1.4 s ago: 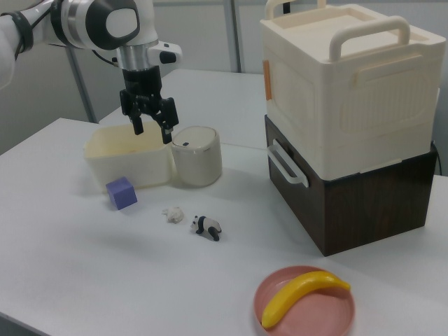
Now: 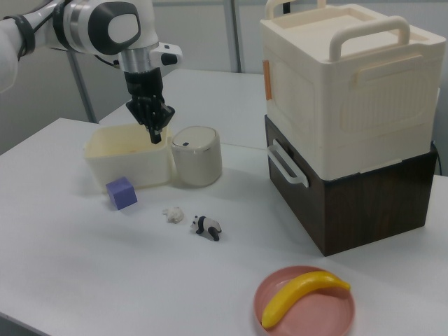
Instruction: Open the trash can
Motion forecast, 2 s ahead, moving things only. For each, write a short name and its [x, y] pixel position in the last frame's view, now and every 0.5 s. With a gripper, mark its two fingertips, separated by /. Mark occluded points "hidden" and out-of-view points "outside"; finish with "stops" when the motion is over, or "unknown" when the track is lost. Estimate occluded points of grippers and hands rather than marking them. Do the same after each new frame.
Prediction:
white trash can lid: [194, 137] [194, 137] [194, 137] [195, 132] [197, 118]
gripper: [158, 142]/[158, 142] [181, 125]/[181, 125] [189, 136]/[189, 136] [190, 140]/[189, 140] [176, 121]/[173, 120]

